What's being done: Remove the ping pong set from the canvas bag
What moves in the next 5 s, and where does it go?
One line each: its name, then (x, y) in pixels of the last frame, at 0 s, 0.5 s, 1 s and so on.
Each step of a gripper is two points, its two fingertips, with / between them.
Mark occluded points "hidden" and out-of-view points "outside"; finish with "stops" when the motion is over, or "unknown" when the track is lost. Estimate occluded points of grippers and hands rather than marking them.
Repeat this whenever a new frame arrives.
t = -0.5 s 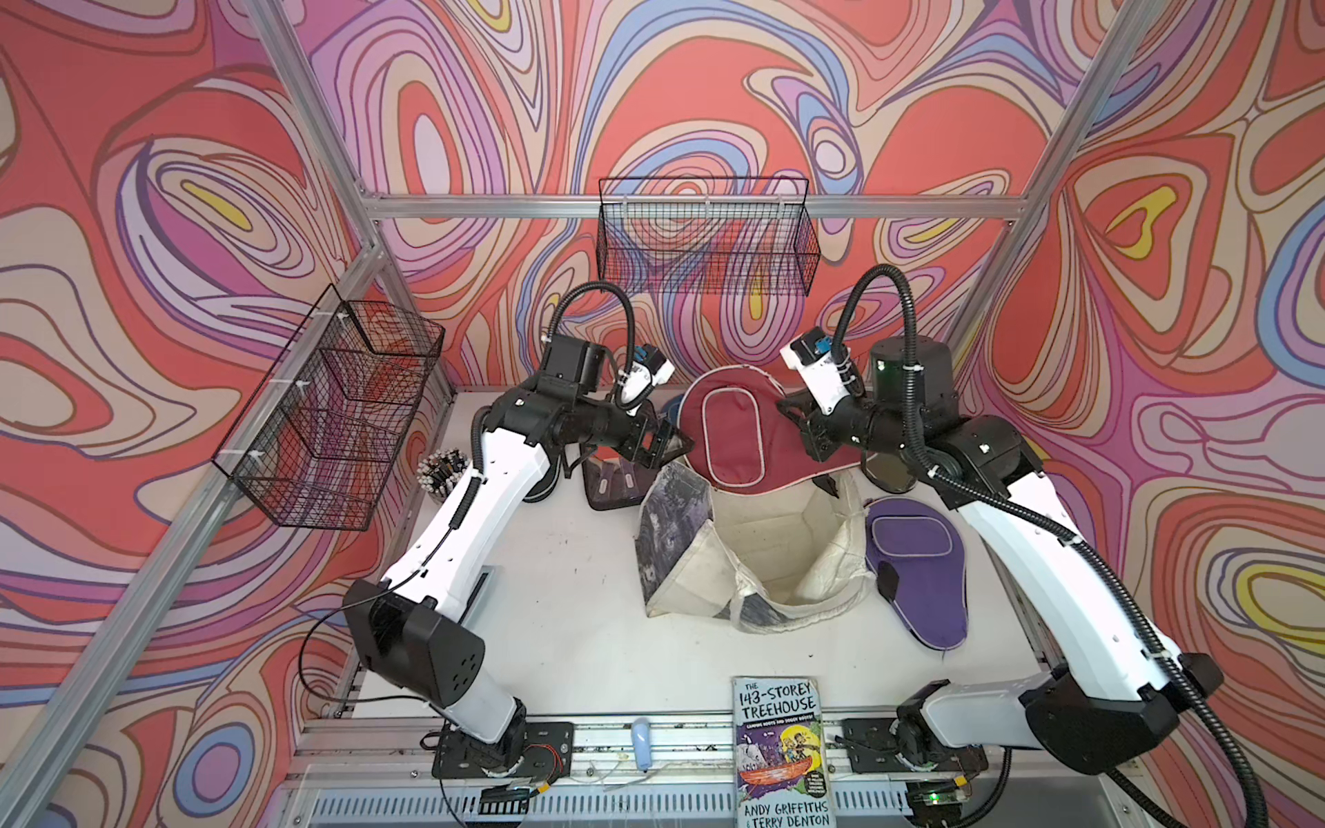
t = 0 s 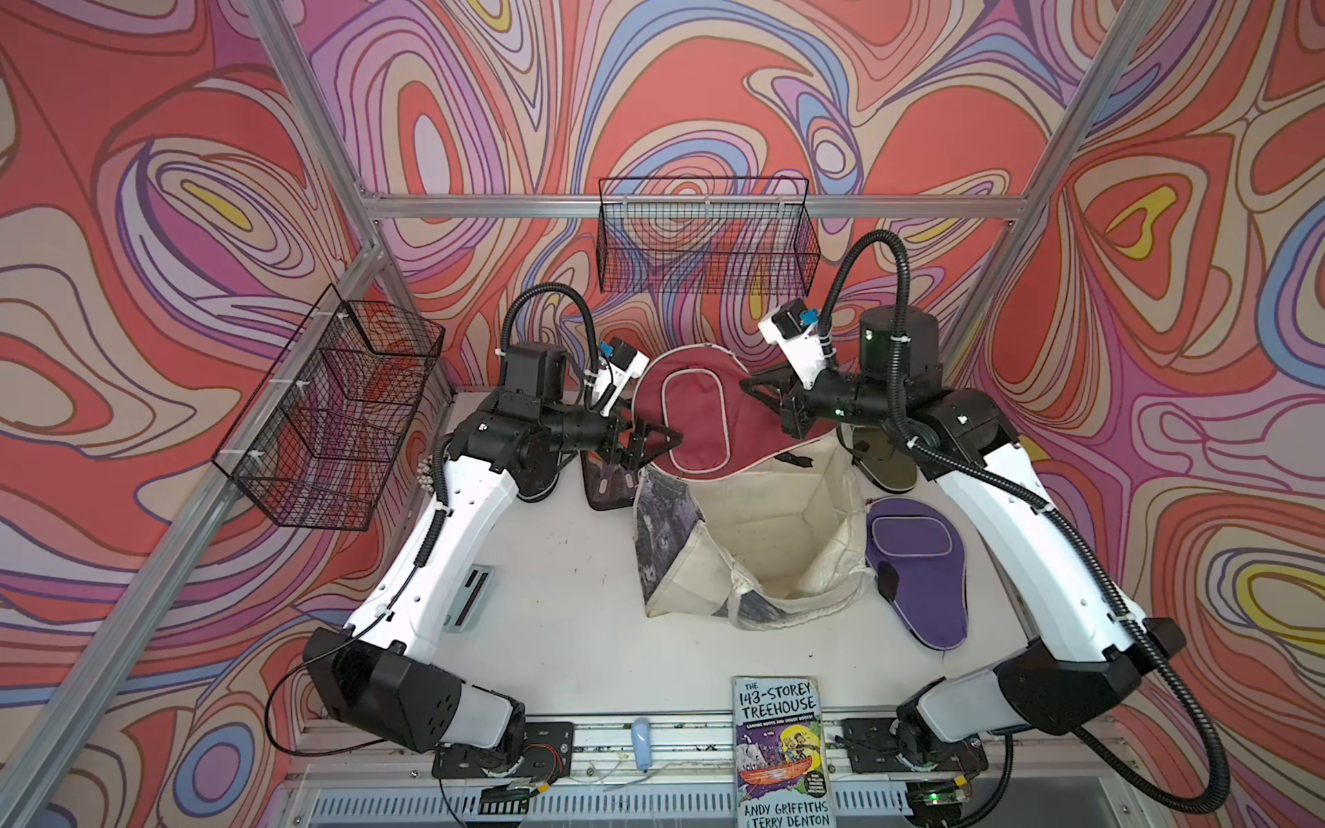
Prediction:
maroon ping pong paddle case: (720, 412) (723, 418) (726, 424) (729, 431) (727, 429) (733, 385) (706, 342) (678, 335) (673, 335) (636, 337) (613, 413)
robot's left gripper: (653, 416)/(681, 438) (668, 420)/(674, 426) (672, 428)/(676, 436) (672, 437)/(676, 445) (671, 433)/(676, 442) (612, 394)/(651, 433) (612, 404)/(651, 428) (656, 379)/(689, 402) (669, 377)/(672, 380) (638, 371)/(643, 374) (580, 494)/(587, 497)
robot's right gripper: (742, 383)/(742, 383) (740, 373)/(747, 362) (777, 409)/(798, 365) (765, 436)/(766, 405) (758, 432)/(758, 432) (774, 395)/(774, 395) (752, 351)/(752, 351) (709, 357)/(709, 357) (705, 358)/(705, 358) (676, 359)/(696, 350) (725, 370)/(760, 351)

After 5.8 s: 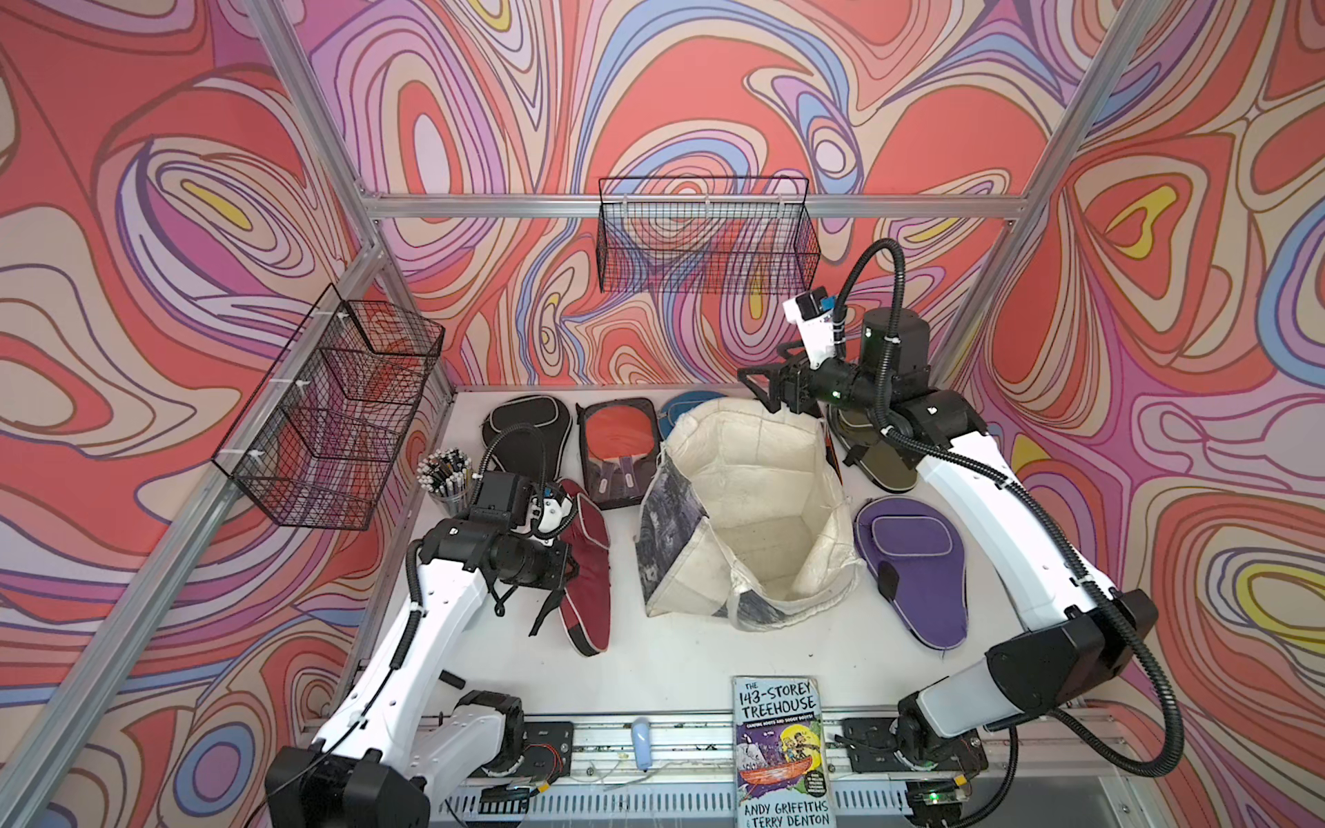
maroon ping pong paddle case: (584, 565) (573, 561) (571, 559) (572, 559) (564, 562) (555, 565) stops
robot's left gripper: (569, 567)/(577, 568) (565, 554)/(573, 555) (555, 554)/(563, 555) (562, 553)/(570, 553) (549, 550)/(563, 549) (527, 561)/(553, 559) (503, 557)/(544, 557) (451, 489)/(521, 486) (463, 533)/(521, 518) (487, 531)/(540, 521) (501, 513)/(552, 508)
robot's right gripper: (740, 372)/(775, 351) (749, 373)/(785, 352) (746, 401)/(779, 376) (774, 426)/(810, 409) (788, 428)/(802, 421) (792, 429)/(799, 425) (794, 429)/(799, 426) (823, 387)/(874, 371) (880, 477)/(928, 488) (844, 491)/(890, 497) (845, 478)/(891, 486)

